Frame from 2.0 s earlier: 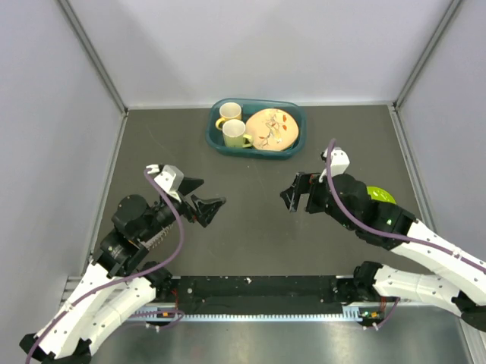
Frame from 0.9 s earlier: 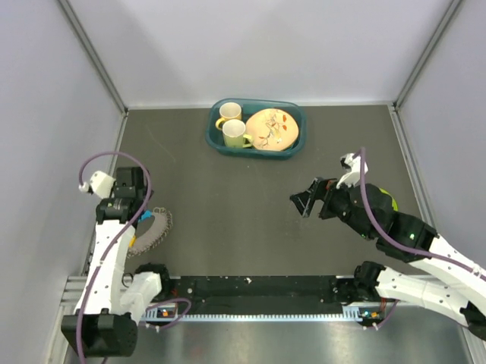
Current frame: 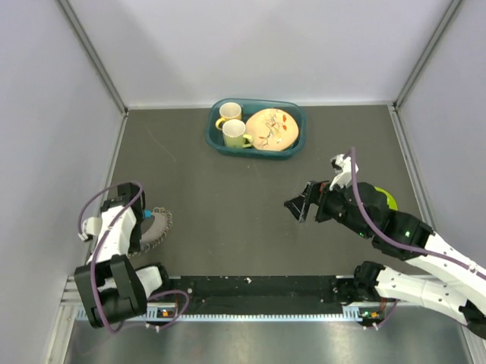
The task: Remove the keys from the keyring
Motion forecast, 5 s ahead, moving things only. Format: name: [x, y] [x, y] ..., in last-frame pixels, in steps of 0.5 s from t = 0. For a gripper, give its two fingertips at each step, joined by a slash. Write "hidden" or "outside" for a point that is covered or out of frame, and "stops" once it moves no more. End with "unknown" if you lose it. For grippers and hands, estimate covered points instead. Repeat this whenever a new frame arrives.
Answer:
metal keyring plate with blue handle: [150, 231] [150, 231] [166, 220] [216, 218] [233, 214] [240, 212] [245, 212] [250, 213] [253, 217] [255, 218] [258, 219]
key with yellow cap: hidden hidden hidden [200, 215] [218, 210] [228, 208] [236, 213] [243, 220] stops
robot's left gripper: [129, 252]/[128, 236] [134, 256]/[132, 244] [144, 243]/[144, 243] [194, 229]/[194, 229] [214, 221]/[214, 221] [225, 220]/[225, 220] [231, 224]/[231, 224] [239, 228]/[239, 228] [238, 231]/[238, 231] [240, 229]/[240, 229] [245, 231]/[245, 231]
robot's right gripper: [285, 202]/[309, 197] [289, 202]/[312, 196] [291, 201]/[315, 197] [272, 197]/[295, 200] [254, 208]/[272, 214] [254, 214]/[269, 225] [250, 214]/[261, 226] [259, 209]/[259, 209] [260, 213]/[266, 220] [262, 222]/[271, 235] [255, 218]/[260, 230]

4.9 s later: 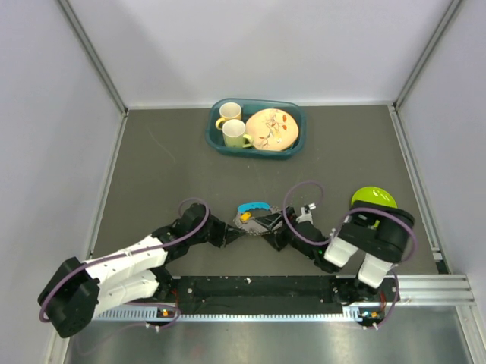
metal keyring plate with blue handle: [257, 219] [266, 218] [263, 193] [260, 202] [261, 216] [262, 214] [258, 204] [245, 184] [238, 174] [237, 174] [234, 172]
key with yellow cap: [245, 217] [245, 220] [243, 220] [260, 232] hidden hidden hidden [251, 229] [249, 221] stops
robot's left gripper: [244, 231]/[244, 231] [246, 238]/[248, 233] [230, 210]/[245, 206] [224, 197]/[241, 210] [237, 214]/[245, 230] [253, 223]/[255, 234] [256, 229]/[256, 229] [248, 204]/[248, 204] [244, 194]/[244, 194] stops
robot's right gripper: [255, 218]/[261, 232] [265, 219]/[266, 221] [268, 197]/[270, 197] [263, 207]/[263, 204] [265, 217]/[265, 213] [265, 215]/[264, 211] [263, 213]/[263, 208] [269, 221]/[272, 202] [251, 226]/[254, 207] [243, 223]/[246, 205] [241, 211]/[242, 210]

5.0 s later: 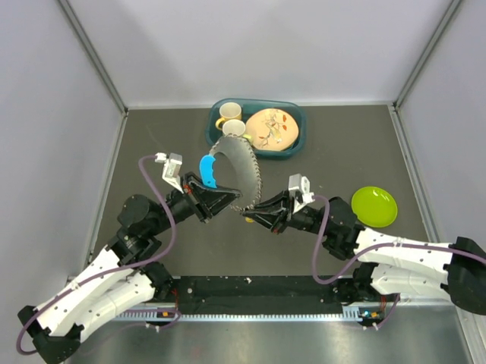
metal keyring plate with blue handle: [234, 171] [230, 176] [230, 191] [233, 193] [266, 219] [251, 228] [265, 245] [256, 247] [257, 248] [269, 244] [270, 248]
robot's left gripper: [241, 192]/[241, 192] [235, 194]/[235, 194] [215, 202]/[224, 206] [214, 199]/[224, 208] [202, 214]/[216, 224] [228, 212]/[235, 226] [246, 217]/[247, 234] [257, 223]/[255, 239] [260, 231]/[260, 231] [260, 227]/[258, 236] [264, 229]/[261, 238]
robot's right gripper: [242, 210]/[242, 210] [247, 211]/[247, 210] [262, 205]/[262, 205] [265, 210]/[265, 209] [265, 197]/[265, 197] [259, 217]/[259, 217] [257, 231]/[257, 230] [258, 233]/[258, 232] [261, 235]/[261, 234] [264, 234]/[264, 234] [265, 233]/[265, 233]

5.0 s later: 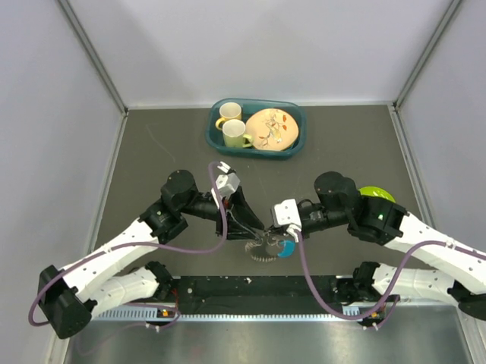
metal keyring plate with blue handle: [270, 248] [275, 237] [281, 229] [276, 220] [268, 212] [267, 211] [266, 211] [268, 215] [269, 218] [267, 226] [265, 223]
key with yellow cap: hidden hidden hidden hidden [281, 184] [280, 188] [281, 191] [283, 192] [285, 193] [283, 197] [282, 197]
robot's left gripper: [264, 228]/[261, 238] [266, 217]/[266, 227] [262, 201]/[264, 212] [264, 194]/[267, 205] [268, 190]/[269, 203] [267, 194]/[267, 205] [266, 202]/[266, 202] [266, 204]/[266, 204] [262, 198]/[261, 211] [268, 198]/[266, 209] [269, 202]/[268, 210]
robot's right gripper: [265, 233]/[265, 232] [276, 212]/[276, 212] [282, 198]/[282, 198] [274, 193]/[274, 192] [267, 190]/[267, 189] [265, 194]/[265, 193] [267, 196]/[267, 195] [271, 195]/[270, 195] [271, 198]/[271, 198] [269, 203]/[268, 202] [269, 203]/[268, 203]

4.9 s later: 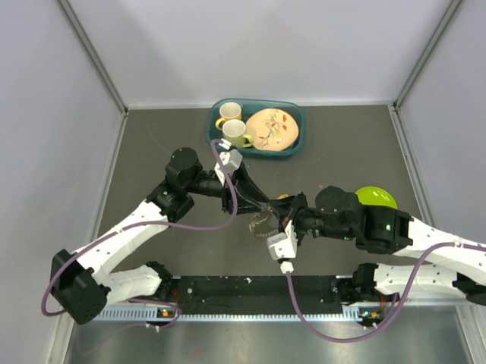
metal keyring plate with blue handle: [265, 223] [264, 224] [266, 226] [266, 225] [266, 227] [267, 226] [265, 222] [265, 216] [266, 220] [263, 215] [263, 213]
robot's left gripper: [269, 202]/[267, 210] [269, 205]/[267, 211] [269, 205]/[266, 212] [270, 208]/[268, 214] [271, 207]/[268, 213] [271, 208]/[268, 213] [270, 207]/[270, 207] [267, 195]/[267, 195] [271, 193]/[271, 193] [270, 189]/[270, 189] [268, 185]/[268, 185]
robot's right gripper: [268, 203]/[268, 203] [268, 204]/[268, 204] [269, 204]/[269, 204] [270, 202]/[270, 201] [271, 201]/[271, 200] [271, 201]/[271, 200] [270, 201]/[270, 201] [271, 197]/[271, 197] [274, 197]/[274, 197] [273, 196]/[273, 196] [271, 193]/[271, 192]

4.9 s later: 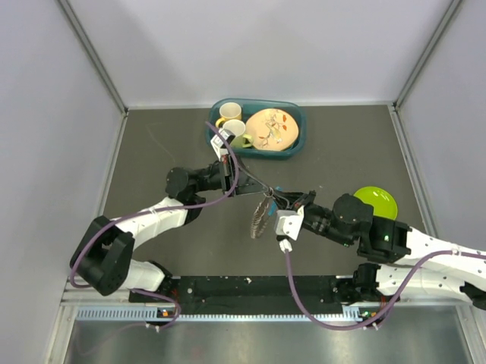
metal keyring plate with blue handle: [264, 214] [260, 209] [266, 194] [261, 199] [254, 202] [254, 201] [258, 197] [255, 201] [254, 205] [258, 210] [257, 215]
key with yellow cap: hidden hidden [272, 192] [272, 191] [265, 193] [261, 191] [261, 192] [264, 193] [269, 192] [272, 189] [271, 187]
robot's left gripper: [268, 186]/[268, 186] [266, 182]/[266, 182] [262, 176]/[262, 176] [261, 176]/[261, 176] [259, 176]/[259, 176] [257, 175]/[257, 175] [256, 176]/[256, 176] [257, 179]/[257, 179] [257, 181]/[257, 181] [260, 185]/[260, 185] [264, 187]/[264, 187]
robot's right gripper: [271, 193]/[272, 193] [271, 194]/[272, 191] [272, 192]/[272, 192] [272, 192]/[272, 192] [265, 193]/[265, 193] [260, 193]/[260, 193] [260, 194]/[261, 194] [264, 195]/[264, 194] [269, 192]/[269, 191] [270, 189]/[270, 188] [268, 187]/[269, 187]

